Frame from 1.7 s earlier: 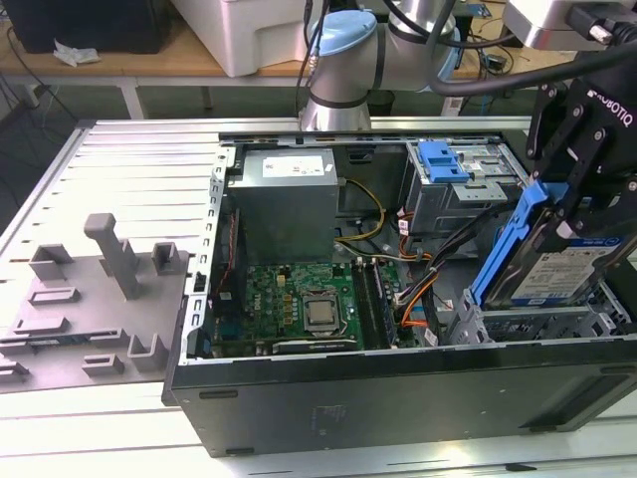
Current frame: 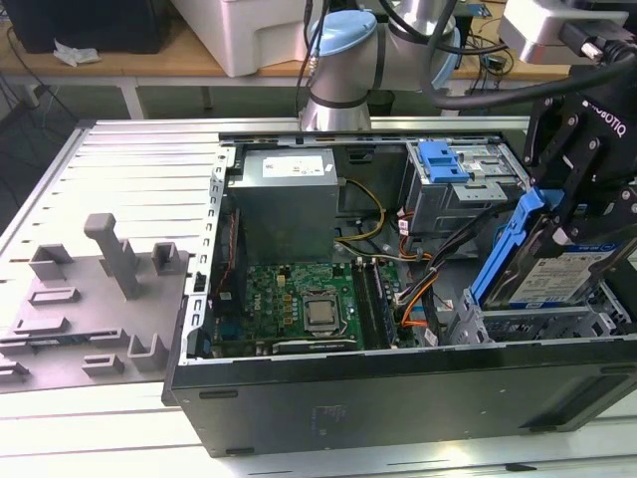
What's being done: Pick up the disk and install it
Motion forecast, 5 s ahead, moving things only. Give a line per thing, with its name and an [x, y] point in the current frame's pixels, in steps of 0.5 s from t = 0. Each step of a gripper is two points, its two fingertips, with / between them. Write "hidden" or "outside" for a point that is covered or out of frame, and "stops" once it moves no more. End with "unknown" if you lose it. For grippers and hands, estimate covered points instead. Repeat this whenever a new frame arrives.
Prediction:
hard drive in blue caddy: [554, 251] [554, 252] [553, 254] [551, 255] [550, 256] [550, 258] [549, 259] [548, 260] [539, 275] [529, 293] [519, 312]
gripper: [530, 224]/[544, 249] [529, 225]/[543, 250] [528, 227]/[542, 251] [527, 228]/[541, 253] [526, 231]/[540, 255] [526, 232]/[540, 257] stops

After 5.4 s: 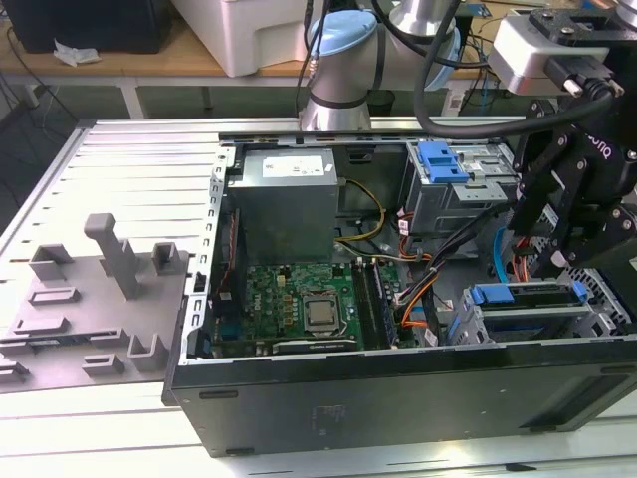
gripper: [520, 226]/[543, 269] [520, 226]/[543, 269] [520, 227]/[543, 269] [520, 227]/[543, 269] [520, 227]/[543, 269] [520, 227]/[543, 270] [519, 223]/[544, 261] [529, 221]/[556, 257] [544, 218]/[573, 253] [577, 218]/[598, 240] [575, 207]/[596, 227]

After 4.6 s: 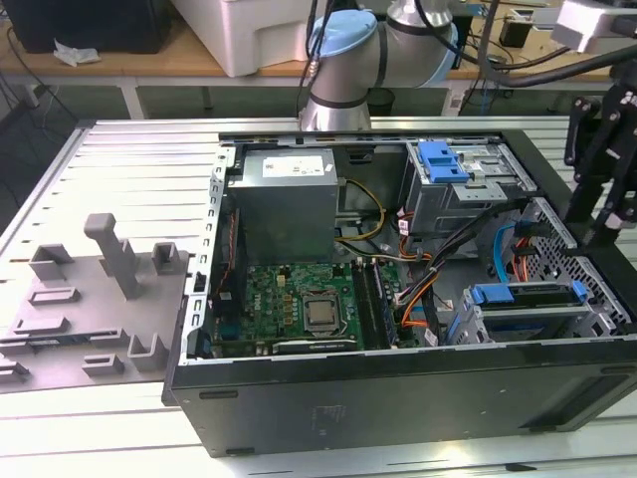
gripper: [580, 216]/[602, 238] [575, 206]/[595, 226] [569, 198]/[589, 216] [562, 189]/[581, 205] [559, 186]/[578, 202] [558, 187]/[576, 203] [553, 190]/[570, 205] [550, 195]/[564, 210] [551, 198]/[566, 211] [550, 196]/[564, 208] [546, 195]/[558, 207]

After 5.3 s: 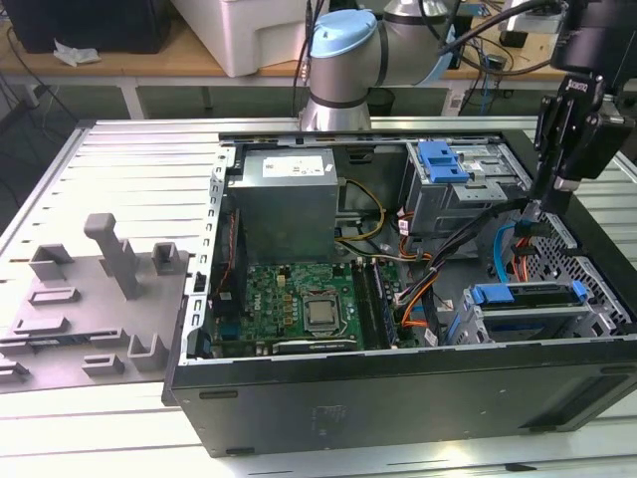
gripper: [543, 197]/[553, 208] [537, 196]/[546, 207] [536, 192]/[545, 202] [537, 197]/[547, 205] [537, 202]/[546, 210] [538, 208]/[548, 216] [540, 211]/[550, 219] [541, 216]/[551, 223] [539, 220]/[549, 227] [540, 223]/[550, 229] [539, 225]/[549, 231]

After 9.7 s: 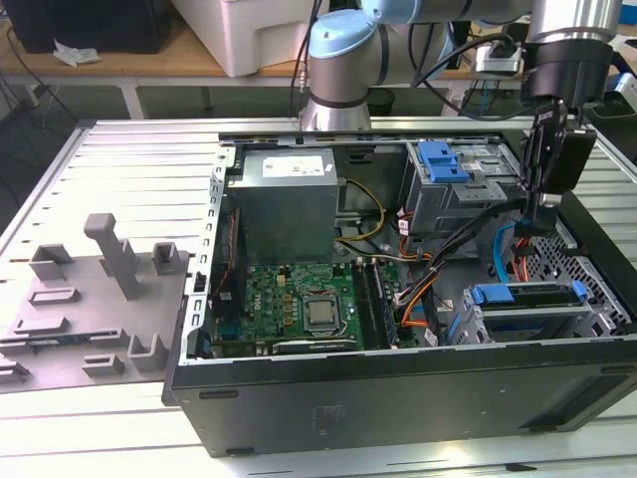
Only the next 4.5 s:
gripper: [536, 223]/[545, 227] [539, 225]/[541, 226] [538, 226]/[540, 226] [538, 226]/[540, 226] [538, 226]/[540, 226] [539, 223]/[541, 224] [542, 217]/[544, 218] [545, 211]/[547, 211] [544, 211]/[547, 213] [547, 219]/[549, 220]

